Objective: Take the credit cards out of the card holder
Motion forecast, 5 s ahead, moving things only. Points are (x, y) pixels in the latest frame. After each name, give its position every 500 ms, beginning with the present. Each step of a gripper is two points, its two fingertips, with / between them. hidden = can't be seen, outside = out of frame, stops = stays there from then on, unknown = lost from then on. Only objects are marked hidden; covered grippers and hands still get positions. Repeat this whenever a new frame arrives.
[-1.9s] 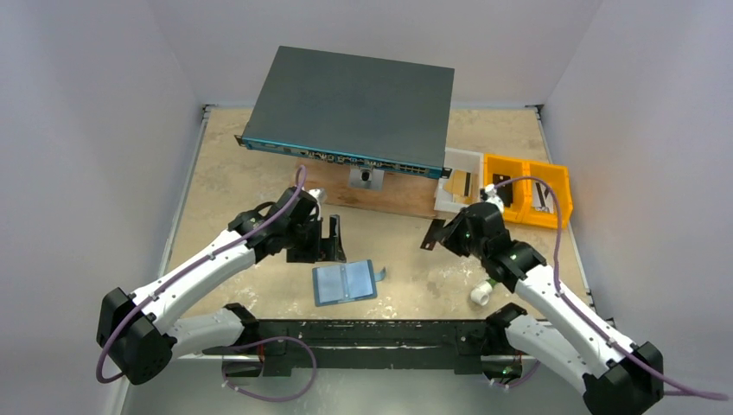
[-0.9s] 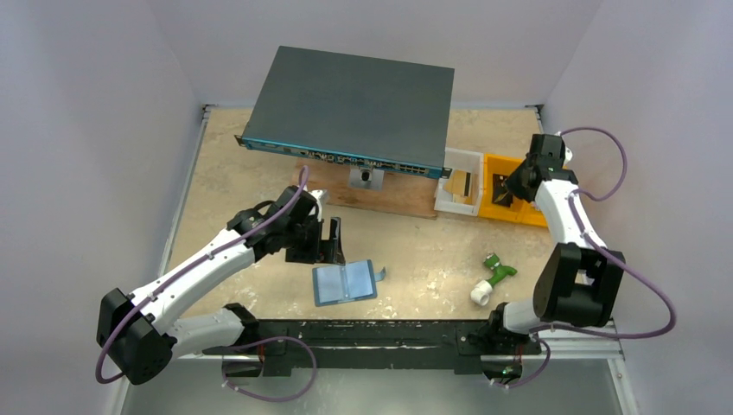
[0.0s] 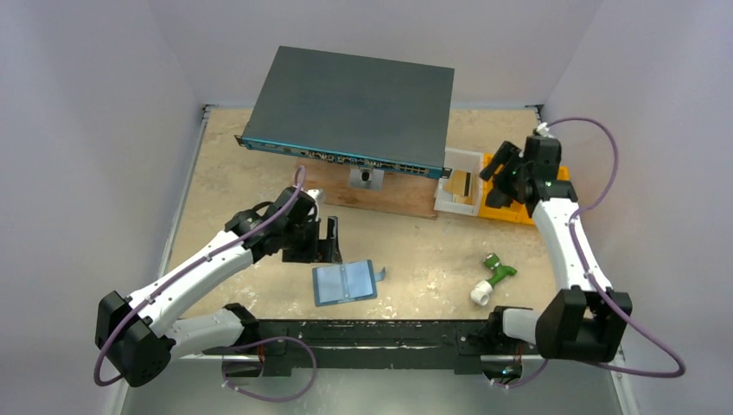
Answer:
blue card holder: (345, 282) (345, 282) (345, 282) (345, 282) (343, 282) (337, 284) (332, 286) stops
robot's left gripper: (311, 260)/(341, 260) (303, 268)/(334, 264) (300, 274)/(331, 269) (299, 278)/(328, 273) (285, 275)/(312, 266) (289, 278)/(313, 270) (306, 282)/(311, 281) (315, 283)/(317, 283) (318, 284)/(320, 283) (335, 277)/(338, 276) (334, 277)/(337, 277)
robot's right gripper: (481, 174)/(503, 188) (420, 232)/(441, 240) (375, 270)/(395, 272) (344, 273)/(360, 272) (329, 283)/(345, 279) (330, 283)/(335, 282) (331, 283)/(332, 283) (327, 284)/(329, 284) (332, 283)/(342, 282) (343, 271)/(352, 270) (348, 274)/(358, 273)

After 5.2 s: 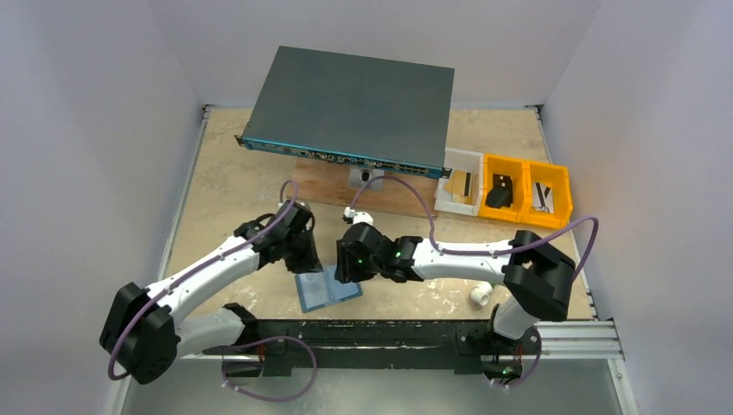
robot's left gripper: (318, 269)/(322, 269) (290, 282)/(301, 277) (295, 285)/(306, 279) (299, 284)/(305, 282) (304, 283)/(305, 283) (301, 286)/(303, 286) (313, 285)/(314, 285) (331, 279)/(333, 278) (349, 277)/(351, 277) (344, 277)/(347, 276) (310, 278)/(313, 277)
robot's right gripper: (336, 276)/(346, 274) (314, 287)/(329, 282) (315, 284)/(321, 282) (320, 282)/(322, 282) (321, 282)/(322, 282) (321, 282)/(322, 282) (323, 282)/(328, 281) (334, 271)/(348, 270) (356, 268)/(370, 268) (355, 271)/(370, 270) (335, 278)/(348, 276)

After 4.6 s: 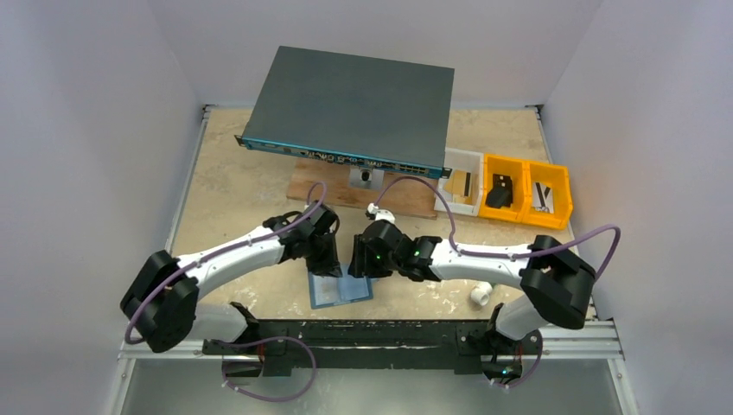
robot's left gripper: (338, 274)/(341, 273) (309, 281)/(312, 280) (315, 284)/(317, 284) (319, 284)/(321, 283) (322, 284)/(323, 284) stops
robot's right gripper: (350, 271)/(364, 270) (332, 279)/(343, 277) (328, 282)/(338, 281) (330, 282)/(339, 281) (336, 280)/(343, 281) (342, 281)/(344, 282) (346, 281)/(347, 281) (350, 279)/(353, 280) (346, 283)/(349, 284) stops

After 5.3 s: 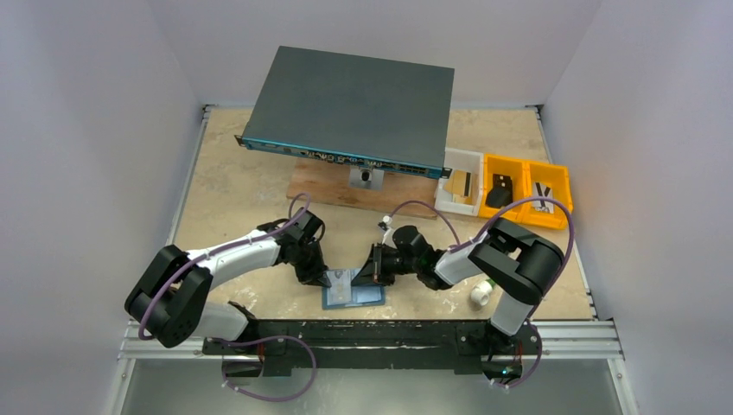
silver card: (340, 287) (340, 287) (340, 287) (339, 288) (341, 288) (346, 287) (352, 286) (351, 285) (352, 285) stops
robot's right gripper: (352, 283)/(352, 283) (348, 286)/(351, 288) (347, 289)/(349, 290) (347, 289)/(349, 290) (347, 286)/(348, 288) (351, 285)/(352, 286) (358, 284)/(359, 284) (359, 282)/(361, 284) (359, 282)/(360, 283) (369, 280)/(369, 280) (361, 277)/(365, 279)

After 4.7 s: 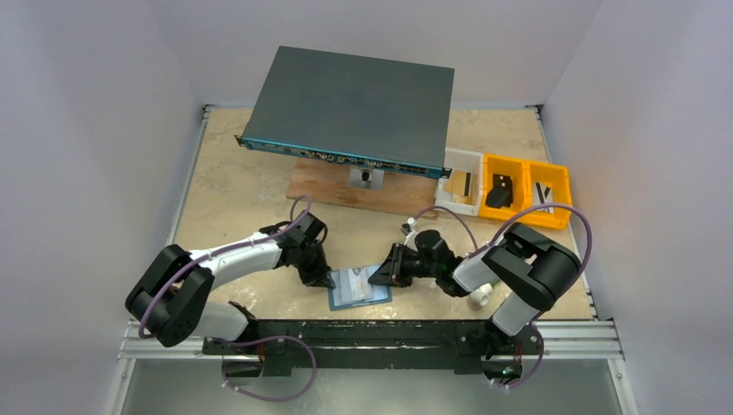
silver card: (360, 284) (356, 284) (361, 283) (373, 279) (390, 264) (428, 241) (466, 221) hidden hidden (542, 199) (542, 199)
robot's left gripper: (331, 285)/(332, 285) (331, 285)/(333, 285) (331, 285)/(332, 285) (327, 285)/(328, 284) (319, 267)/(334, 263) (316, 266)/(338, 262) (318, 267)/(340, 265) (318, 264)/(340, 264) (316, 266)/(338, 265) (315, 265)/(338, 264) (315, 274)/(326, 272)
robot's right gripper: (368, 279)/(371, 280) (360, 278)/(363, 279) (365, 276)/(366, 276) (379, 272)/(380, 272) (392, 259)/(393, 259) (425, 243)/(426, 243) (504, 197)/(505, 198) (552, 171)/(553, 172) (551, 182)/(552, 182) (536, 163)/(559, 175) (463, 201)/(485, 209)

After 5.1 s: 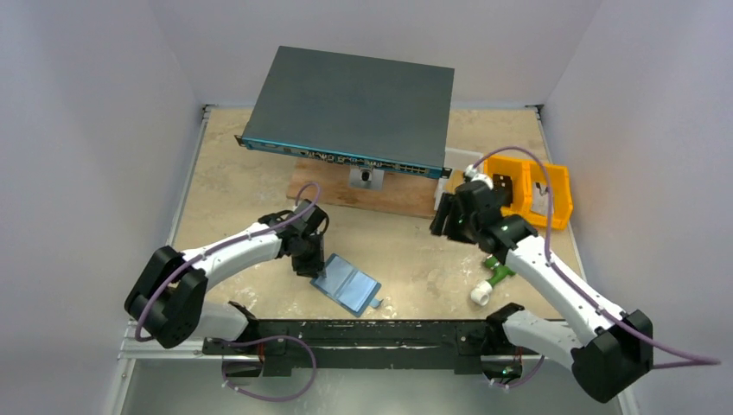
blue card holder: (346, 285) (358, 287) (374, 296) (376, 297) (370, 295) stops
robot's left gripper: (318, 275)/(325, 274) (327, 281)/(330, 280) (347, 297)/(349, 297) (335, 289)/(337, 289) (320, 291)/(322, 290) (331, 296)/(332, 295) (335, 291)/(337, 291) (348, 293)/(349, 293) (352, 291)/(354, 291) (372, 281)/(374, 280) (373, 277)/(376, 276)
robot's right gripper: (432, 227)/(451, 231) (392, 263)/(410, 265) (376, 284)/(393, 283) (353, 286)/(377, 282) (344, 285)/(363, 280) (350, 284)/(353, 283) (353, 284)/(354, 283) (353, 280)/(359, 280) (350, 271)/(365, 270) (374, 264)/(390, 265) (376, 268)/(389, 268)

